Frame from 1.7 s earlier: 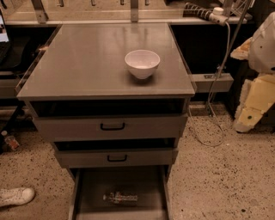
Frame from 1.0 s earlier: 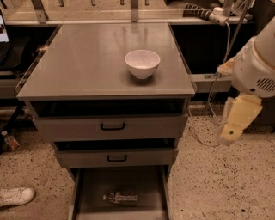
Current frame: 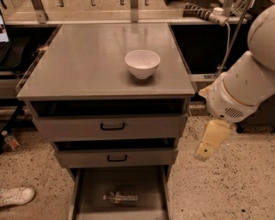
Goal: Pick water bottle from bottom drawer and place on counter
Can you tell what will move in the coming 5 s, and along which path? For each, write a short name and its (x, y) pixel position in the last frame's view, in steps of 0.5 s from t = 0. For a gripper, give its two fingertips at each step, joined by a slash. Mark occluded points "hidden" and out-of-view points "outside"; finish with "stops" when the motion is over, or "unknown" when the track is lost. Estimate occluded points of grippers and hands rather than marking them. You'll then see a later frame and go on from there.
robot gripper: (200, 159)/(199, 93) (184, 188)/(187, 124) (167, 216)/(174, 156) (162, 216)/(169, 158) (155, 212)/(163, 160) (147, 207)/(155, 160) (143, 207)/(151, 162) (140, 209)/(149, 167) (137, 210)/(146, 171) (134, 212)/(143, 175) (131, 216)/(138, 181)

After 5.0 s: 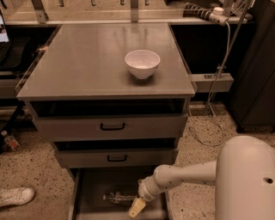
robot gripper: (131, 216)/(138, 181) (128, 215)/(135, 181) (125, 214)/(133, 181) (123, 213)/(130, 181) (122, 212)/(130, 180) (122, 211)/(129, 180) (122, 212)/(129, 182) (121, 213)/(129, 184) (120, 212)/(127, 187) (120, 207)/(125, 192) (121, 206)/(125, 194)

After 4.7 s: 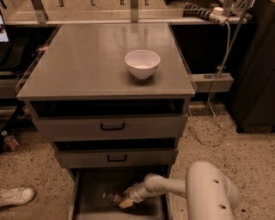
clear plastic water bottle: (120, 201) (121, 201) (123, 202) (124, 201) (126, 199) (128, 198) (128, 197) (128, 195) (128, 193) (128, 192) (128, 190)
robot gripper: (120, 206)/(124, 193) (121, 207)/(125, 194) (123, 207)/(127, 195) (124, 207)/(128, 195) (126, 206)/(131, 193) (127, 205)/(132, 191) (127, 204)/(132, 190) (128, 202)/(133, 188) (127, 201)/(132, 186) (126, 200)/(131, 184) (127, 198)/(132, 182)

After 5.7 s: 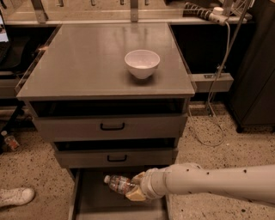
clear plastic water bottle: (127, 187) (125, 180) (119, 172) (119, 172) (111, 162) (100, 151) (90, 144) (81, 131) (68, 114) (60, 100) (60, 88)
robot gripper: (126, 196)/(132, 180) (124, 190)/(130, 171) (120, 183)/(126, 162) (120, 182)/(125, 161) (112, 174)/(118, 151) (102, 164)/(108, 139) (93, 158)/(98, 131) (84, 143)/(88, 118) (69, 125)/(73, 101) (60, 110)/(64, 87) (60, 98)/(64, 77)

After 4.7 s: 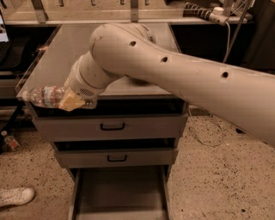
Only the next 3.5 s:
clear plastic water bottle: (61, 98) (59, 84) (57, 73) (55, 67) (55, 67) (56, 69) stops
robot gripper: (61, 108)/(64, 85) (60, 93)/(63, 73) (58, 82)/(62, 63) (57, 76)/(60, 57) (56, 74)/(59, 57) (58, 76)/(61, 59) stops

